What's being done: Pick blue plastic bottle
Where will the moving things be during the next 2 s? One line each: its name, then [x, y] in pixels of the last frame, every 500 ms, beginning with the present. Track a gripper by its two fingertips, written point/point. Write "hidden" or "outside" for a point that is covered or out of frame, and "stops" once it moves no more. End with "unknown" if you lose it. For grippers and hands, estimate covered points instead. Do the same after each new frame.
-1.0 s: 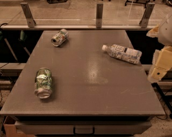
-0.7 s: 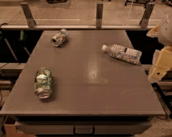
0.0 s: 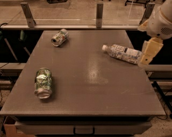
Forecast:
clear plastic bottle with blue label: [123, 54] [123, 54] [123, 54] [119, 54] [116, 53]
robot gripper: [141, 66]/[139, 29] [137, 64]/[135, 34] [132, 63]/[132, 39] [127, 61]/[127, 43] [122, 58]/[122, 48]

